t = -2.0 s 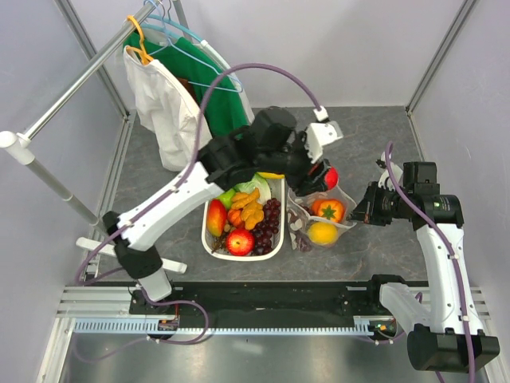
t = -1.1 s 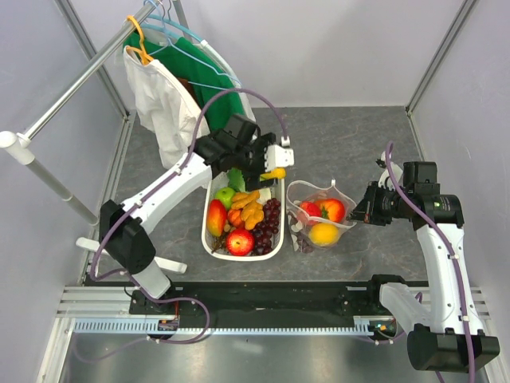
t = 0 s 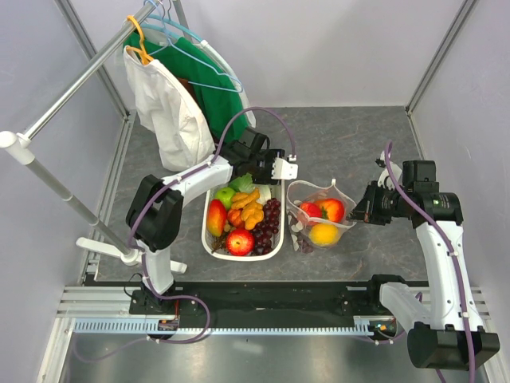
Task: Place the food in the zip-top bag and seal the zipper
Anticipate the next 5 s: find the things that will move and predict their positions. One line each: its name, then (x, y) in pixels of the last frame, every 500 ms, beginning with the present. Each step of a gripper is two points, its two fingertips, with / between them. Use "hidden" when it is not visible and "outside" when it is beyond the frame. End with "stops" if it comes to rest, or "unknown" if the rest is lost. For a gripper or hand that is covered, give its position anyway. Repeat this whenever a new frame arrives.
clear zip-top bag with dots: (320, 217) (320, 217) (320, 217) (319, 218) (318, 217) (321, 215) (328, 208) (325, 217) (321, 222) (319, 223) (316, 224)
red fruit: (309, 212) (309, 212) (309, 212) (308, 214) (307, 214) (309, 212) (313, 206) (309, 219) (306, 225) (303, 225) (299, 224)
yellow mango: hidden (276, 152) (319, 181) (325, 198) (327, 207) (330, 207) (338, 200) (332, 211) (329, 217) (326, 217) (321, 213)
orange-red tomato: (331, 211) (331, 211) (331, 210) (331, 210) (331, 209) (335, 206) (346, 198) (340, 210) (336, 216) stops
robot's left gripper: (275, 162)/(273, 179) (275, 146)/(276, 165) (322, 167)/(322, 188) (331, 188)/(329, 209) (293, 161)/(300, 187) (291, 182)/(294, 188) (332, 185)/(332, 185) (325, 209)/(325, 209) (320, 218)/(325, 225) (319, 217)/(326, 227) (318, 217)/(318, 217)
robot's right gripper: (348, 217)/(348, 217) (348, 217)/(348, 217) (346, 214)/(346, 214) (344, 213)/(344, 213) (344, 214)/(344, 214) (344, 214)/(344, 214) (338, 204)/(338, 204) (334, 212)/(334, 212) (334, 211)/(334, 211) (332, 209)/(332, 209) (329, 203)/(336, 207)

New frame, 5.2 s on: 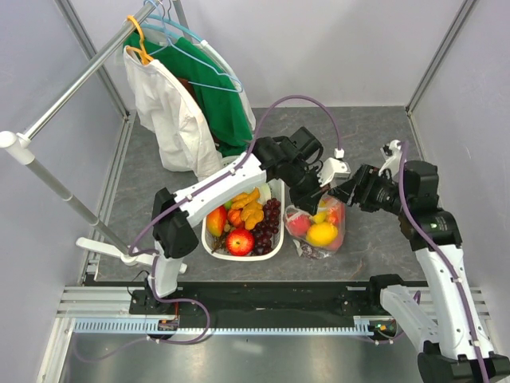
clear zip-top bag with dots: (316, 224) (314, 223) (320, 223) (320, 242) (319, 243) (319, 243) (319, 243) (319, 243) (319, 243) (315, 243) (312, 243)
red fruit: (298, 223) (292, 212) hidden (300, 226) (296, 226) stops
yellow mango: (320, 212) (314, 206) (315, 211) (323, 229) (321, 230) stops
yellow lemon: (321, 234) (311, 231) (310, 238) (308, 253) (305, 252) (305, 249) (305, 249) (305, 249) (305, 249) (302, 252) (300, 254)
orange-red tomato: (333, 214) (330, 213) (331, 224) (334, 246) (333, 246) (331, 245) (331, 244) (331, 244) (331, 244) (330, 248) (330, 251)
pink peach: (331, 240) (322, 240) (321, 247) (317, 262) (316, 262) (316, 261) (316, 261) (316, 261) (316, 261) (314, 263) (313, 264)
robot's left gripper: (315, 214)/(315, 214) (312, 203)/(312, 203) (301, 225)/(301, 225) (298, 242)/(298, 242) (285, 248)/(285, 248) (284, 242)/(284, 242) (283, 242)/(283, 242) (283, 242)/(283, 242) (286, 239)/(284, 241) (318, 182)/(317, 198) (336, 207)/(335, 219)
robot's right gripper: (330, 191)/(345, 194) (356, 175)/(375, 171) (366, 191)/(378, 177) (342, 216)/(347, 196) (345, 218)/(353, 196) (340, 231)/(344, 209) (345, 235)/(350, 209) (337, 230)/(338, 212) (335, 225)/(335, 225) stops

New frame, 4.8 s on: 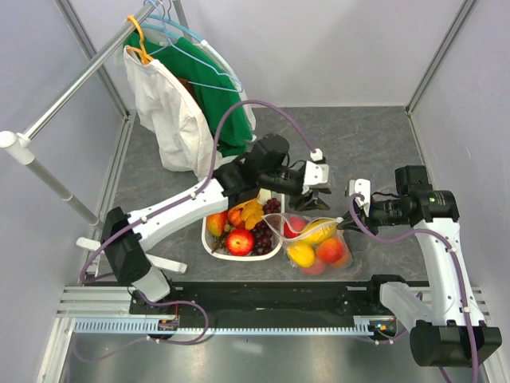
robot's left gripper: (331, 194)/(330, 208) (338, 211)/(337, 223) (343, 216)/(341, 227) (340, 222)/(340, 222) (321, 218)/(321, 218) (325, 214)/(325, 214) (328, 213)/(328, 213) (329, 212)/(329, 212) (312, 214)/(312, 214) (319, 206)/(319, 206) (324, 206)/(324, 206)
robot's right gripper: (337, 223)/(337, 223) (337, 225)/(337, 225) (337, 225)/(337, 225) (338, 225)/(338, 225) (339, 225)/(339, 225) (336, 229)/(338, 216) (332, 220)/(334, 210) (331, 213)/(331, 213) (332, 214)/(332, 214) (328, 225)/(333, 203) (321, 215)/(323, 203)

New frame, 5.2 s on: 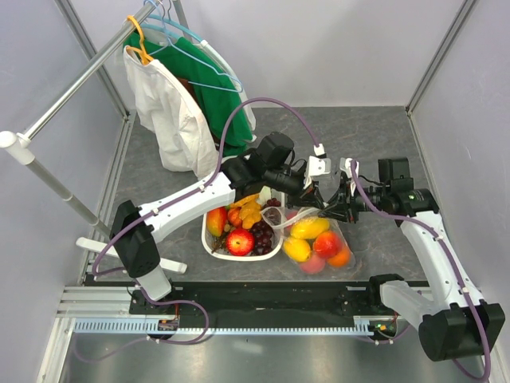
clear zip-top bag with dots: (312, 240) (312, 239) (315, 236) (320, 224) (320, 219) (321, 229) (321, 231) (321, 230) (321, 227) (328, 208) (338, 171)
red fruit: (294, 220) (293, 220) (293, 221) (295, 215) (300, 205) (300, 211) (302, 213) (304, 212) (305, 210) (311, 191) (321, 156)
yellow mango: (309, 228) (309, 227) (309, 224) (314, 215) (324, 211) (324, 221) (327, 222) (329, 220) (329, 218) (336, 198) (343, 163)
yellow lemon: (296, 249) (296, 247) (298, 244) (303, 234) (305, 224) (302, 233) (305, 235) (306, 233) (307, 232) (315, 213) (326, 177)
orange-red tomato: (327, 244) (327, 243) (329, 240) (336, 227) (337, 226) (334, 241) (338, 242) (340, 240) (341, 237) (348, 217) (357, 179)
pink peach: (312, 263) (312, 262) (313, 258) (319, 246) (310, 235) (307, 249) (311, 251) (314, 249) (315, 247) (323, 229) (335, 190)
small orange: (339, 255) (339, 255) (341, 250) (344, 234) (334, 230) (329, 248) (334, 250) (337, 249) (338, 246) (346, 227) (356, 188)
robot's left gripper: (324, 206)/(324, 206) (317, 206)/(317, 206) (297, 207)/(297, 207) (290, 201)/(290, 201) (314, 198)/(314, 198) (315, 203)/(315, 203) (314, 203)/(314, 203) (285, 196)/(285, 196) (277, 194)/(277, 194) (274, 180)/(277, 198) (276, 174)/(281, 195)
robot's right gripper: (319, 213)/(319, 211) (321, 212)/(321, 212) (325, 208)/(325, 208) (332, 205)/(336, 195) (336, 213)/(343, 187) (331, 213)/(332, 200) (330, 210)/(330, 210) (331, 209)/(331, 209) (332, 207)/(332, 207) (336, 195)/(336, 195) (346, 140)/(346, 140)

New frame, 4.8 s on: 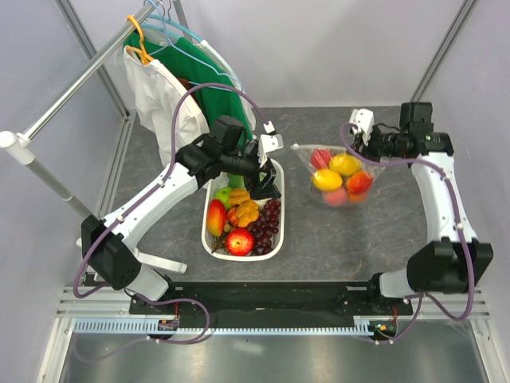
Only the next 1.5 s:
clear zip-top bag with dots: (339, 174) (335, 167) (334, 194) (337, 208)
red fruit: (321, 159) (321, 153) (321, 195) (320, 215)
yellow mango: (345, 164) (339, 163) (348, 197) (344, 217)
yellow lemon: (327, 180) (324, 175) (329, 207) (338, 224)
pink peach: (335, 195) (335, 180) hidden hidden
small orange: (357, 192) (355, 177) (358, 173) (357, 180)
robot's left gripper: (276, 173)/(280, 195) (275, 172)/(281, 196) (269, 175)/(277, 198) (259, 180)/(269, 202)
robot's right gripper: (347, 151)/(347, 151) (342, 165)/(342, 165) (345, 224)/(344, 217) (345, 227)/(349, 198)

